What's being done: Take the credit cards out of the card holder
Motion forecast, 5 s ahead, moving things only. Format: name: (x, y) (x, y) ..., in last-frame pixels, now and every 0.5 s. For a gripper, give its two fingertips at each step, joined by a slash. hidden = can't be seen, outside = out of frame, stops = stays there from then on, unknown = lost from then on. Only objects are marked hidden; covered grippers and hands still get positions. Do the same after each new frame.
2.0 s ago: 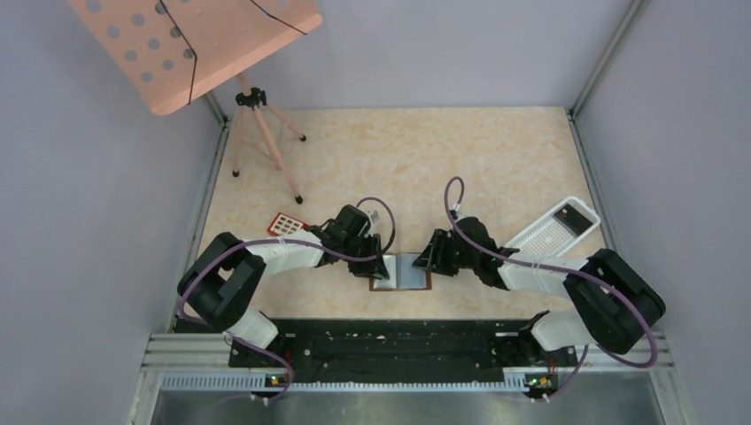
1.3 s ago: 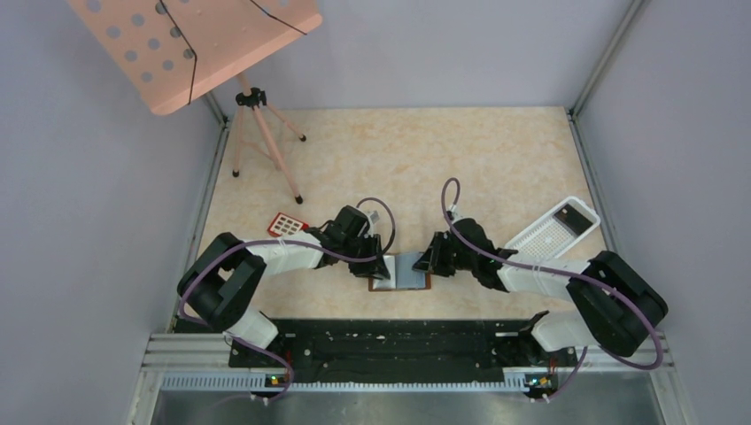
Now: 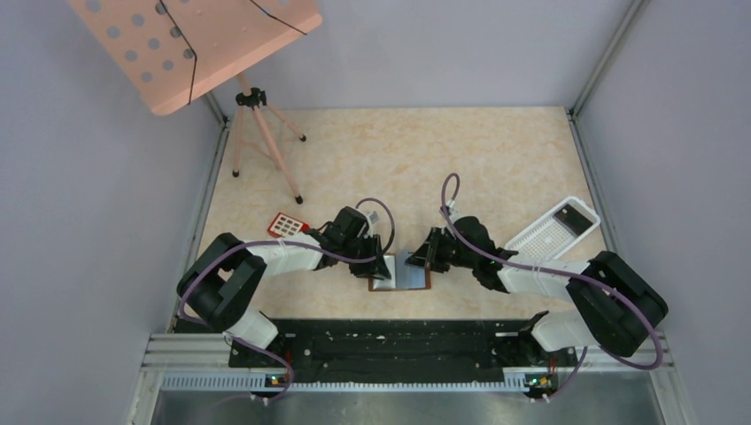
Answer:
robot's left gripper: (384, 278)/(390, 277) (384, 278)/(391, 277) (384, 278)/(391, 277) (384, 278)/(391, 277) (384, 278)/(391, 277) (382, 279)/(390, 277) (379, 277)/(388, 276) (377, 274)/(387, 273) (362, 259)/(373, 257) (375, 260)/(384, 259) (391, 266)/(399, 264)
robot's right gripper: (406, 262)/(406, 262) (404, 262)/(404, 262) (403, 263)/(404, 263) (402, 263)/(404, 264) (402, 262)/(403, 263) (401, 262)/(403, 263) (401, 261)/(401, 261) (400, 266)/(402, 266) (383, 262)/(389, 263) (395, 258)/(402, 259) (410, 262)/(419, 263)

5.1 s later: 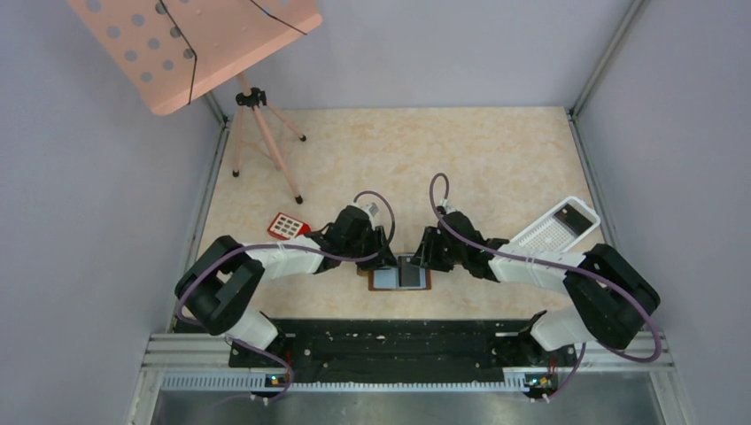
black credit card: (410, 271) (409, 272) (408, 272) (407, 272) (407, 272) (407, 273) (407, 273) (405, 273) (392, 270) (383, 249) (390, 227)
robot's left gripper: (391, 267)/(399, 265) (390, 268)/(398, 266) (392, 270)/(400, 268) (393, 266)/(401, 265) (394, 269)/(401, 268) (396, 274)/(403, 272) (398, 276)/(402, 274) (399, 274)/(399, 274) (387, 274)/(387, 274) (376, 254)/(376, 254) (381, 228)/(381, 228)
robot's right gripper: (411, 262)/(420, 263) (413, 263)/(419, 264) (414, 265)/(418, 265) (414, 265)/(417, 266) (414, 266)/(417, 266) (414, 266)/(416, 267) (414, 266)/(416, 267) (415, 266)/(417, 266) (419, 264)/(420, 265) (411, 247)/(418, 248) (419, 240)/(421, 243)

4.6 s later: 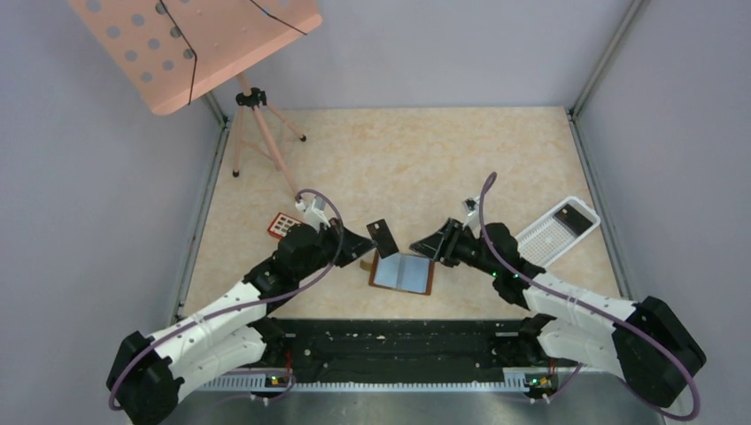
black credit card: (383, 238) (393, 223) (396, 221) (400, 219) (402, 218) (405, 217) (407, 215) (464, 213) (523, 212) (580, 210) (580, 214)
robot's left gripper: (376, 242)/(376, 242) (386, 229)/(386, 229) (397, 224)/(397, 224) (398, 225)/(398, 225) (396, 226)/(396, 226) (397, 229)/(397, 229) (399, 238)/(400, 227) (404, 245)/(421, 233) (364, 240)/(392, 239) (346, 238)/(378, 240) (349, 241)/(380, 241)
robot's right gripper: (412, 245)/(418, 247) (420, 234)/(421, 237) (419, 231)/(421, 233) (417, 232)/(418, 234) (416, 231)/(418, 233) (416, 229)/(417, 231) (419, 226)/(419, 226) (478, 181)/(478, 181) (556, 196)/(556, 196) (581, 210)/(581, 210) (585, 217)/(585, 217)

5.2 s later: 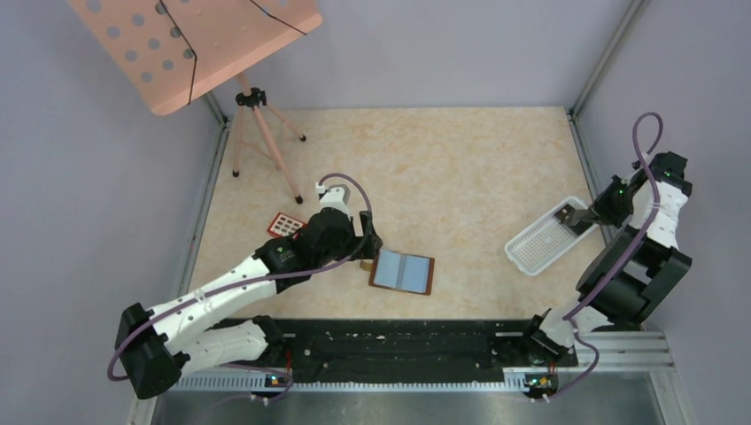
robot's left gripper: (350, 242)/(381, 242) (352, 244)/(382, 243) (355, 242)/(386, 242) (361, 243)/(391, 243) (362, 241)/(392, 241) (362, 242)/(392, 241) (361, 242)/(391, 241) (351, 239)/(381, 240) (339, 241)/(369, 242) stops
robot's right gripper: (581, 217)/(581, 217) (579, 213)/(579, 213) (577, 213)/(577, 213) (580, 209)/(580, 209) (582, 209)/(583, 210) (585, 211)/(587, 213) (593, 206)/(597, 210) (561, 223)/(563, 225) stops

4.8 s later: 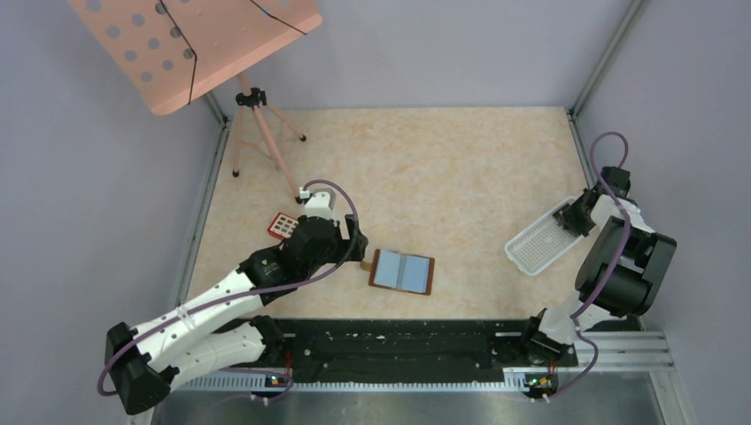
robot's left gripper: (336, 239)/(366, 240) (336, 238)/(366, 239) (337, 239)/(367, 239) (337, 238)/(366, 237) (338, 242)/(367, 241) (338, 244)/(368, 242) (337, 244)/(367, 242) (336, 243)/(366, 242) (327, 244)/(356, 243) (329, 219)/(362, 220) (336, 221)/(368, 224)
robot's right gripper: (561, 225)/(564, 227) (562, 225)/(565, 228) (565, 220)/(569, 224) (566, 215)/(570, 219) (559, 226)/(563, 230) (558, 226)/(562, 230) (561, 227)/(565, 231) (564, 226)/(568, 229) (557, 226)/(561, 230) (498, 181)/(520, 188) (486, 222)/(514, 226)

